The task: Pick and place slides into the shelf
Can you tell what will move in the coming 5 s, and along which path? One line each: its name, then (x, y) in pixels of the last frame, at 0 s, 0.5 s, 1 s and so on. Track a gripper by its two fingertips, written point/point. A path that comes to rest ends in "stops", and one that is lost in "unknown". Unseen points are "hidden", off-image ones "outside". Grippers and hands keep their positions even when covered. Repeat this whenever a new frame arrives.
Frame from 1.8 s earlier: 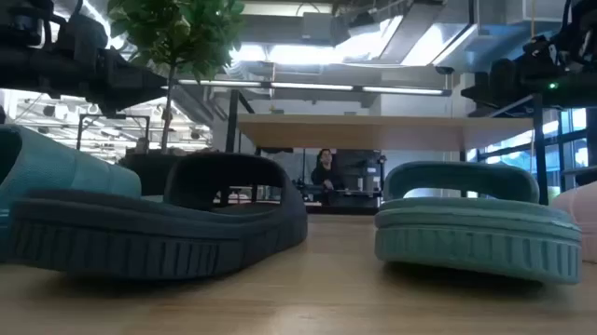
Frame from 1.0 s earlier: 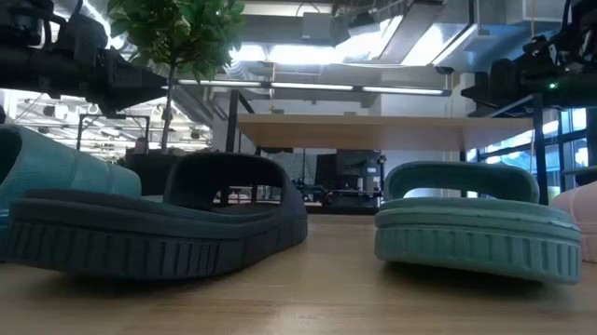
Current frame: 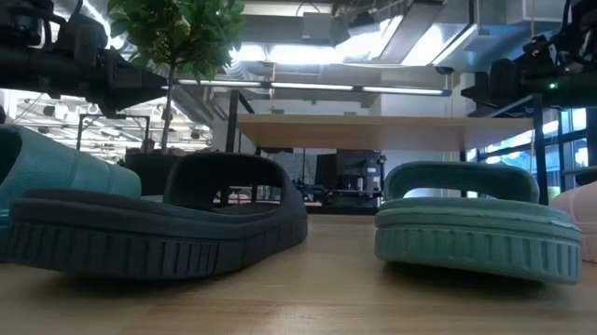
robot's right gripper: (462, 94)/(472, 99) (462, 94)/(472, 99) (462, 94)/(472, 99) (462, 94)/(472, 99) (462, 94)/(472, 99) (462, 94)/(472, 99) (462, 92)/(472, 100) (462, 93)/(472, 101) (464, 43)/(469, 51) outside outside

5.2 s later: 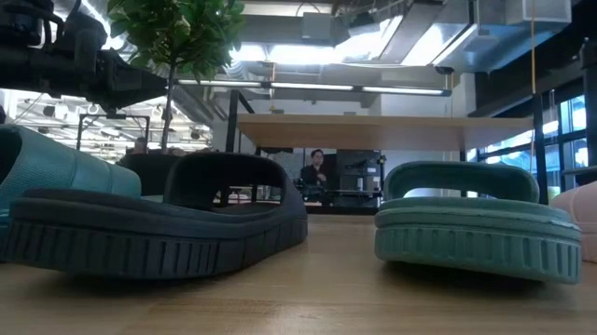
green slide sandal: (478, 222) (478, 222) (484, 219) (494, 213) (496, 185) (454, 76) (392, 14) (424, 14) (467, 65) (479, 94) (480, 96)
robot's right gripper: outside outside (460, 138)/(444, 131) (471, 193)/(457, 177) (474, 183)/(474, 183) (415, 32)/(415, 32) outside (430, 1)/(430, 1) (449, 67)/(449, 67) (454, 97)/(454, 97) (454, 97)/(454, 97)

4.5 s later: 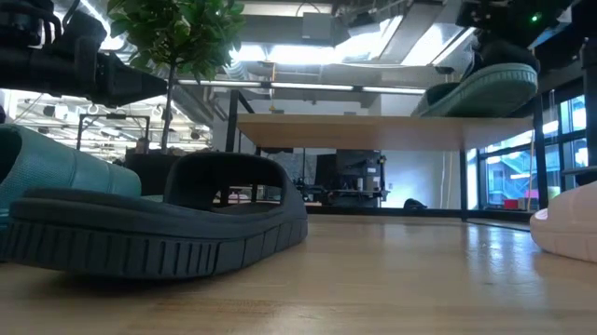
robot's left gripper: (167, 90)/(167, 87) (167, 90)/(167, 87) (167, 90)/(167, 87) (167, 90)/(167, 87) (167, 90)/(167, 87) (167, 91)/(167, 87) (167, 90)/(167, 87) (167, 91)/(167, 86) (167, 89)/(166, 83) (146, 23)/(127, 11) (171, 2)/outside
robot's right gripper: (454, 97)/(454, 97) (454, 97)/(454, 97) (455, 98)/(455, 96) (456, 100)/(455, 95) (455, 102)/(453, 93) (446, 63)/(443, 64) (460, 28)/(445, 43) outside/(442, 18) (505, 42)/(460, 62) (510, 117)/(474, 121) (504, 67)/(470, 84)

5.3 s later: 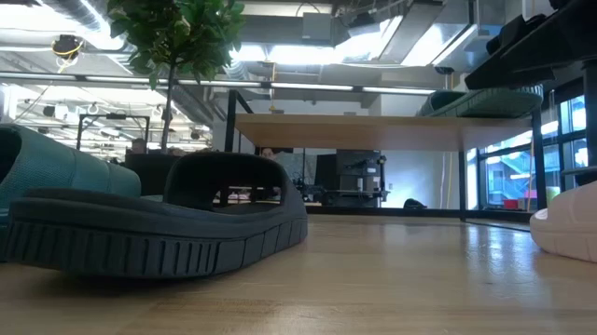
green slide sandal: (52, 186) (52, 186) (56, 187) (62, 187) (84, 127) (193, 44) (297, 20) (355, 28) (360, 41) (360, 59) (361, 80)
black slide sandal: (160, 221) (160, 221) (161, 221) (163, 220) (184, 224) (196, 227) stops
robot's left gripper: outside (48, 27)/outside (48, 133)/outside (69, 166)/(45, 172) (99, 124)/(98, 124) outside outside (357, 10)/(357, 10) (360, 35)/(360, 35) (354, 46)/(354, 46) (355, 82)/(355, 82)
robot's right gripper: (503, 61)/(470, 81) (502, 57)/(469, 79) (501, 56)/(470, 79) (501, 55)/(470, 80) (501, 56)/(470, 79) (500, 41)/(461, 55) (500, 40)/(461, 53) (508, 34)/(467, 55) outside outside outside

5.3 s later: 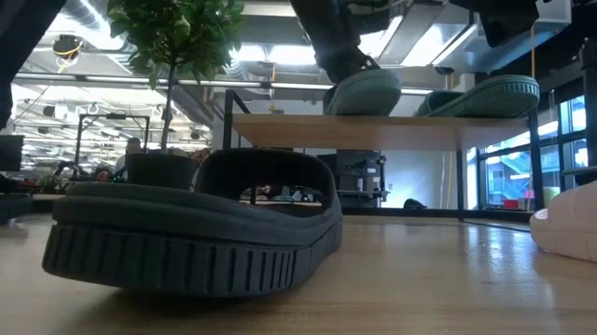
robot's left gripper: (354, 89)/(354, 89) (354, 86)/(357, 91) (353, 74)/(362, 88) (355, 56)/(363, 70) (325, 47)/(330, 47) outside outside (167, 13)/outside (166, 19)/(141, 2) (164, 26)/(139, 11) (164, 28)/(139, 13)
robot's right gripper: outside outside outside outside outside outside (420, 14)/(403, 30) (398, 28)/(389, 28) (377, 60)/(369, 51) (381, 59)/(370, 52) (384, 62)/(367, 51)

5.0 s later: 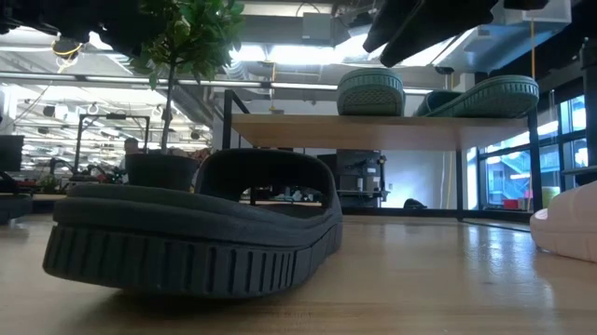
green slide sandal: (479, 99) (480, 99) (480, 99) (480, 100) (479, 100) (479, 100) (479, 100) (479, 100) (482, 100) (485, 99) (493, 97)
green slide sandal: (371, 93) (371, 94) (371, 96) (371, 97) (370, 97) (369, 97) (368, 97) (369, 98) (384, 100) (399, 99) (414, 95)
wooden shelf with black frame: (381, 145) (381, 145) (382, 146) (382, 146) (382, 146) (381, 146) (380, 146) (380, 146) (386, 147) (389, 147) (393, 146)
robot's left gripper: (164, 28)/(139, 13) (164, 31)/(138, 17) (162, 37)/(136, 24) (162, 38)/(136, 25) stops
robot's right gripper: (384, 61)/(367, 51) (367, 84)/(361, 70) (360, 92)/(357, 76) (362, 88)/(358, 72) (361, 80)/(358, 62) (356, 94)/(354, 77) (356, 97)/(355, 84) (356, 93)/(355, 89) (377, 97)/(377, 93) (397, 93)/(396, 89) (426, 81)/(424, 78)

